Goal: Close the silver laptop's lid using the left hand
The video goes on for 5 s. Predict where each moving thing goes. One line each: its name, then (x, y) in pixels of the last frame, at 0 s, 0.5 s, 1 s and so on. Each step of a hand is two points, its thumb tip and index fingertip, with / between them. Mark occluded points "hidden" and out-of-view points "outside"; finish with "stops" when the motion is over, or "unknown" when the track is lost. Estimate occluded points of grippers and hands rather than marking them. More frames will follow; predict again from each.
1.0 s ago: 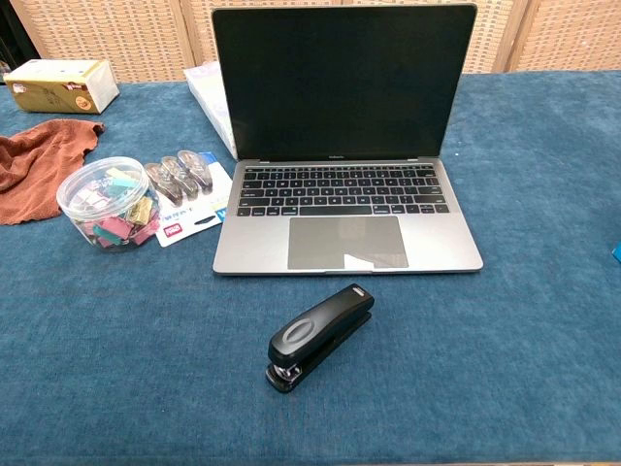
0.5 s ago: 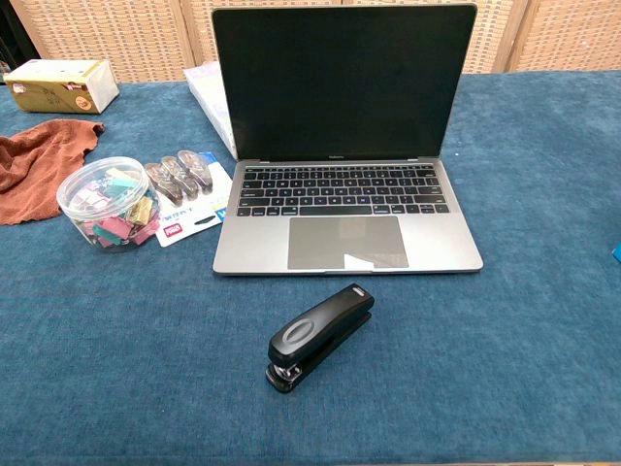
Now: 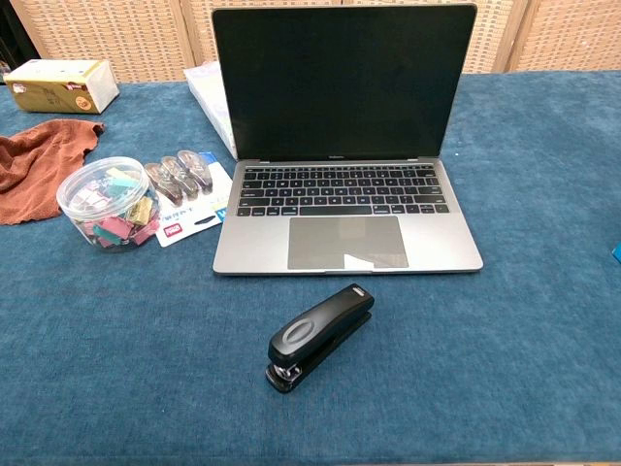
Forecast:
black and white robot hand: outside outside outside (98, 37)/(136, 0) (178, 33)/(221, 0) (251, 45)/(299, 0) (286, 71)/(336, 0) (300, 90)/(348, 4) (305, 98)/(352, 13) (310, 95)/(354, 21) (313, 111)/(357, 41)

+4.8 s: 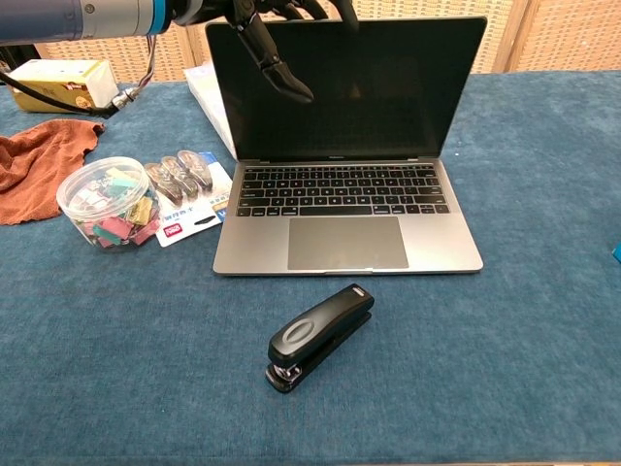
silver laptop: (345, 148) (346, 161) (346, 189) (347, 210) (347, 215) stops
black and white robot hand: (311, 99)/(354, 28) (315, 128)/(361, 60) (315, 174)/(365, 111) (322, 225)/(375, 160) (313, 274)/(368, 209) (300, 316)/(356, 251) (298, 260)/(347, 189) (218, 118)/(255, 48) (93, 56)/(121, 0) outside outside

